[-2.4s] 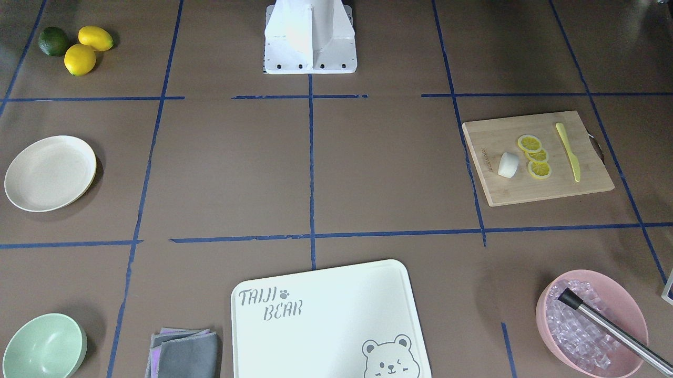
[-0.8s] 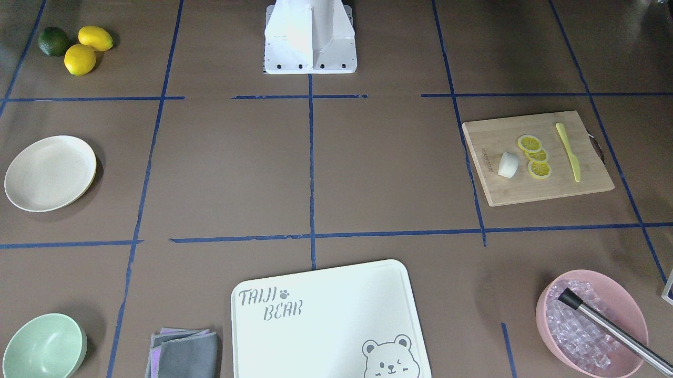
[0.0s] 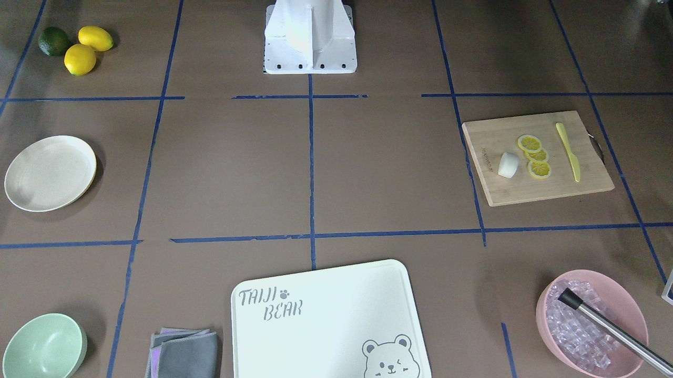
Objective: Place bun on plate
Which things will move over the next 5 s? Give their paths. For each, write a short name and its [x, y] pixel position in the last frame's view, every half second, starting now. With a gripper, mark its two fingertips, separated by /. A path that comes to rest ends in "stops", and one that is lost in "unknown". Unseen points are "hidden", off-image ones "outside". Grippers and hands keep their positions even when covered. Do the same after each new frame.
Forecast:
round white plate: [50, 173] [50, 173] [50, 173] [50, 173] [56, 173] [82, 173] [160, 175] [237, 176] [285, 177] [304, 177] [308, 177]
robot's right gripper: outside [23, 167]/outside [27, 169]/outside [26, 171]/outside [17, 173]/[14, 173] [28, 170]/[27, 170] [86, 172]/[85, 173] [187, 175]/[186, 175] [264, 168]/[263, 168] [270, 168]/[269, 168] [274, 168]/[269, 168]

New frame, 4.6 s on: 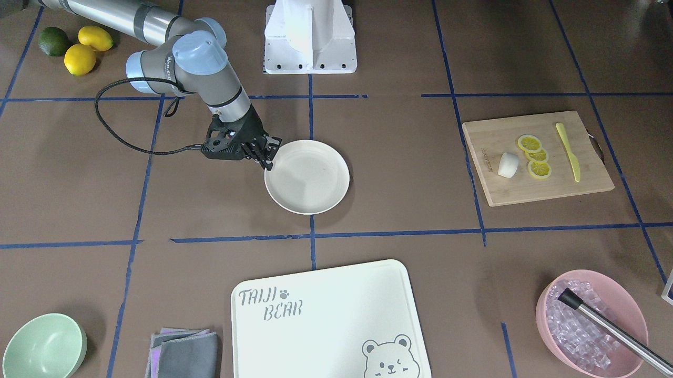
small white bun: [508, 165] [508, 165] [508, 165] [508, 165] [508, 165] [508, 165] [508, 165] [508, 165] [501, 164] [487, 163] [474, 161]
robot's left gripper: outside outside outside [660, 127]/[620, 123] [574, 141]/[537, 138] [532, 160]/[497, 158] [523, 166]/[489, 164] [521, 167]/[491, 165] [515, 167]/[495, 166] [510, 166]/[498, 165] [495, 161]/[485, 160]
robot's right gripper: [270, 168]/[268, 168] [276, 168]/[268, 168] [272, 172]/[242, 168] [222, 167]/[180, 165] [129, 169]/[77, 172] [48, 165]/outside [34, 164]/outside stops

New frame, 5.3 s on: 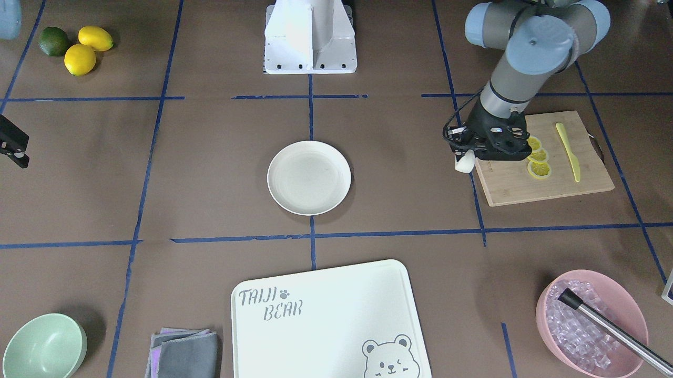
small white bun: [466, 161] [368, 160] [317, 172] stops
robot's left gripper: [468, 159]/[457, 159] [366, 158]/[356, 159] [311, 172]/[301, 174] [312, 175]/[303, 177] [316, 175]/[303, 177] [323, 174]/[296, 177] [347, 183]/[308, 188] [458, 178]/[415, 176] [593, 176]/[546, 168] outside/[647, 150] outside
robot's right gripper: [24, 163]/outside outside outside outside outside outside outside outside outside stops

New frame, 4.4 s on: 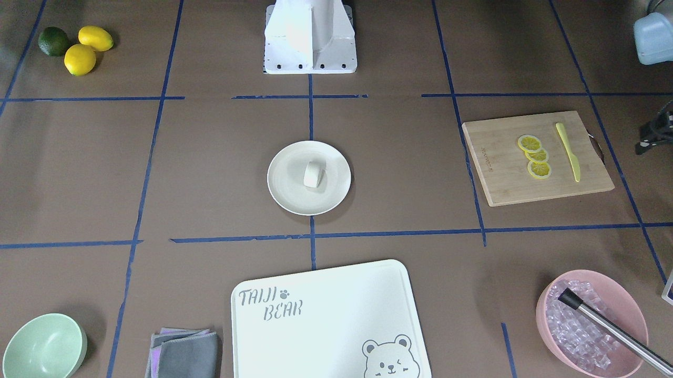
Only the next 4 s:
robot's left gripper: outside/[637, 152] outside outside outside stops

